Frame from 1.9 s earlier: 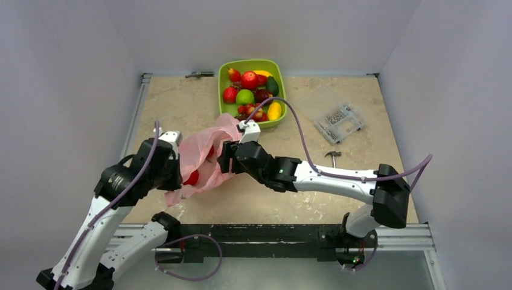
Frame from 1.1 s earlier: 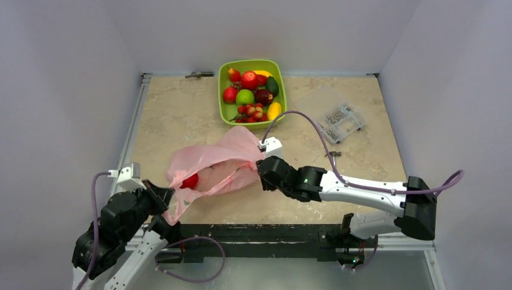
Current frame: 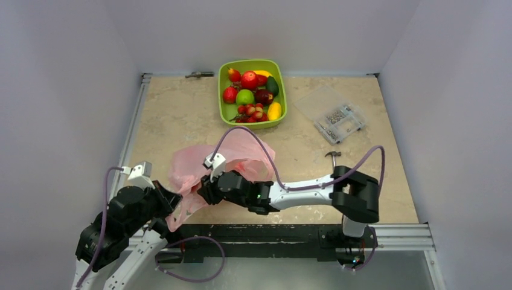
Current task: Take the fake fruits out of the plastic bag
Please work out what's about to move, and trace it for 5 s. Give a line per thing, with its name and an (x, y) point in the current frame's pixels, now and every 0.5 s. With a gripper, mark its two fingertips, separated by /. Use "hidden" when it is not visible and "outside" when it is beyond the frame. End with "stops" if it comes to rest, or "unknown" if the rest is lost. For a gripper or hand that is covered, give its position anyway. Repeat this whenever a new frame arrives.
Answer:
pink plastic bag: (219, 171) (218, 176) (213, 175) (207, 174) (204, 172) stops
red tomato: hidden hidden hidden hidden hidden (200, 176) (203, 185) (208, 157) hidden hidden (258, 98)
robot's right gripper: (197, 192)/(200, 189) (198, 203)/(204, 199) (187, 188)/(202, 178) (175, 191)/(192, 176) (173, 182)/(186, 172) (191, 181)/(203, 169) (201, 195)/(211, 181) (203, 168)/(216, 154) (234, 106)/(250, 103) (244, 97)/(259, 97) (249, 101)/(269, 101)

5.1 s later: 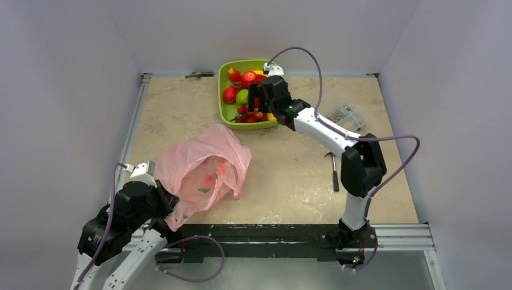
red pomegranate: hidden hidden hidden hidden hidden hidden (201, 155) (199, 164) (200, 165) (215, 137) (238, 90)
robot's right gripper: (249, 102)/(270, 101) (218, 166)/(235, 154) (191, 185)/(205, 169) (189, 181)/(204, 169) (184, 161)/(203, 151) (184, 153)/(196, 147) (193, 155)/(203, 149) (197, 173)/(207, 165) (200, 182)/(207, 173) (217, 141)/(228, 133) (239, 86)/(251, 85)

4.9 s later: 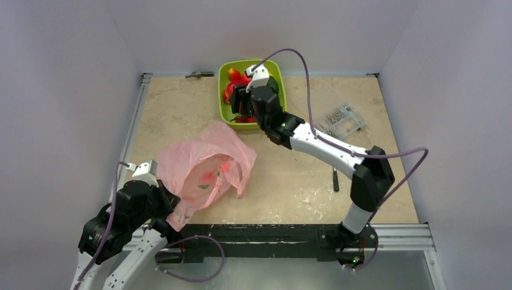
pink plastic bag: (203, 168) (203, 168) (203, 168) (203, 168) (203, 168) (201, 171) (199, 175) (198, 177) (199, 179) stops
red pomegranate: (238, 90) hidden hidden (266, 82) stops
robot's left gripper: (179, 199)/(179, 199) (179, 199)/(179, 199) (180, 199)/(180, 199) (180, 199)/(180, 199) (180, 196)/(180, 196) (190, 188)/(190, 188) (180, 211)/(180, 211) (180, 212)/(180, 212) (207, 180)/(207, 180) (183, 217)/(183, 217) (180, 221)/(180, 221)
robot's right gripper: (233, 95)/(246, 93) (261, 75)/(272, 75) (257, 85)/(274, 85) (227, 108)/(246, 103) (207, 181)/(211, 177) (198, 181)/(206, 175) (191, 187)/(208, 173) (182, 186)/(198, 170) (190, 185)/(207, 172) (191, 182)/(208, 167) (172, 190)/(186, 172)

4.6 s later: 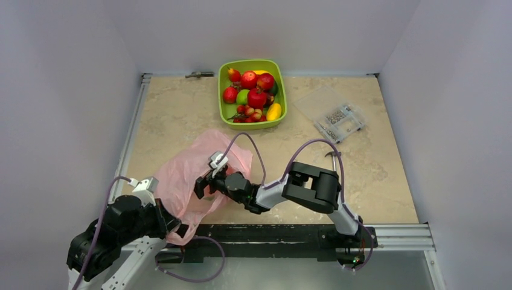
pink plastic bag: (200, 181) (195, 181) (190, 182) (199, 177) (208, 172) (211, 176) (207, 180) (200, 182) (193, 181) (186, 180) (183, 177)
robot's left gripper: (180, 221)/(180, 221) (181, 221)/(181, 221) (180, 221)/(180, 221) (177, 219)/(177, 219) (194, 197)/(194, 197) (199, 195)/(199, 195) (183, 221)/(183, 221) (182, 224)/(182, 224) (183, 225)/(183, 225) (188, 222)/(188, 222) (185, 218)/(185, 218)
robot's right gripper: (188, 183)/(204, 168) (166, 194)/(180, 175) (183, 182)/(185, 179) (207, 164)/(207, 164) (193, 185)/(209, 170) (202, 184)/(218, 169) (200, 183)/(215, 167) (187, 185)/(202, 168) (183, 181)/(199, 166) (165, 185)/(179, 168) (169, 167)/(180, 159)

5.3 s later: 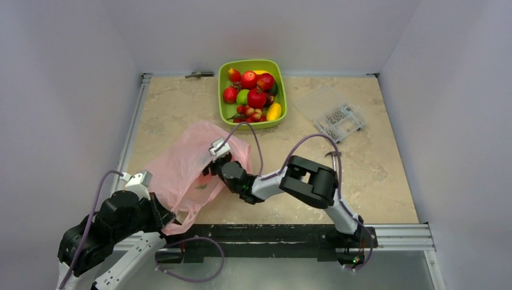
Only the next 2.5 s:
pink plastic bag: (196, 172) (206, 163) (205, 161) (200, 154) (194, 154) (187, 153)
red apple: hidden (201, 179) (209, 169) (233, 139) (233, 124) (232, 110)
robot's left gripper: (174, 215)/(174, 215) (184, 193)/(184, 193) (170, 176)/(170, 176) (145, 151)/(145, 151) (135, 158)/(165, 152) (134, 164)/(163, 161)
robot's right gripper: (199, 157)/(211, 150) (196, 186)/(203, 174) (203, 180)/(211, 167) (233, 139)/(246, 134) (224, 94)/(237, 92) (229, 102)/(243, 97)

